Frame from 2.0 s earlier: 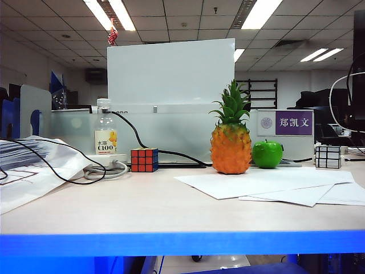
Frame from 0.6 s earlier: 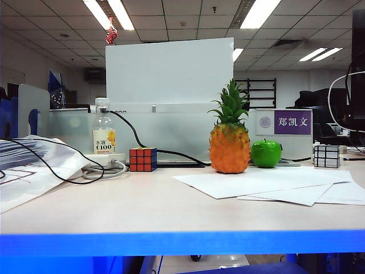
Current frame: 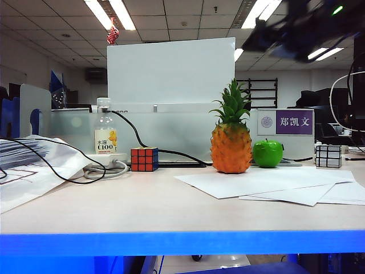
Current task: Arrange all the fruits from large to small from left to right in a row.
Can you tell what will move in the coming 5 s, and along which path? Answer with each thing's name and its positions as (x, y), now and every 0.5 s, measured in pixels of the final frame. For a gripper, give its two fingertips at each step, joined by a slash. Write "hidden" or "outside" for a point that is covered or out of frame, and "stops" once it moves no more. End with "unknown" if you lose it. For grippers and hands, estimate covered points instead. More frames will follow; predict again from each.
orange pineapple: (231, 135) (231, 135) (228, 135) (215, 131) (169, 116) (125, 105) (89, 110) (89, 138) (103, 145) (108, 145) (108, 145)
robot's right gripper: (239, 50)/(265, 56) (223, 83)/(247, 88) (213, 96)/(236, 100) (217, 95)/(218, 95) (168, 69)/(169, 69) (100, 41)/(102, 42) (60, 10)/(63, 11) (54, 38)/(57, 39) (74, 56)/(77, 57) (45, 31)/(102, 49) outside/(208, 2)

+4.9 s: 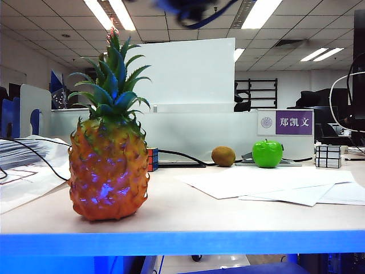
brown kiwi: (223, 156) (223, 156) (223, 156) (223, 156) (229, 123) (235, 79) (248, 27) hidden (338, 99) (332, 154) (326, 186)
robot's right gripper: outside/(154, 2) (200, 76)/(227, 75) (211, 141)/(234, 133) (211, 157)/(233, 148) (212, 147)/(222, 145) (223, 75)/(235, 75) (236, 20)/(249, 20) outside (321, 78)/(344, 75) (315, 155)/(342, 152) (308, 180)/(336, 176)

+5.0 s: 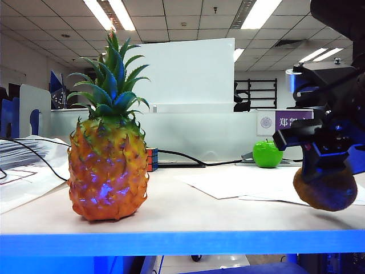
brown kiwi: (326, 186) (340, 190) (347, 192) stops
green apple: (267, 154) (267, 154) (267, 154) (267, 154) (269, 154) (271, 154) (271, 154) hidden hidden (236, 0) (237, 75)
robot's right gripper: (308, 180)/(336, 176) (283, 151)/(345, 143) (277, 58)/(318, 62) (254, 122)/(284, 120) (255, 144)/(283, 142) (255, 147)/(282, 145) (259, 148)/(281, 146) (223, 63)/(245, 62) outside outside (216, 63)/(255, 70)

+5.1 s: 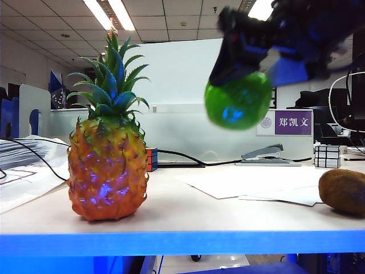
green apple: (238, 100) (230, 164) (233, 185) (227, 189) stops
robot's right gripper: (211, 81)/(250, 86) (199, 149)/(238, 145) (205, 174)/(245, 170) (194, 161)/(243, 159) outside outside outside (359, 3)/(359, 4) outside outside outside

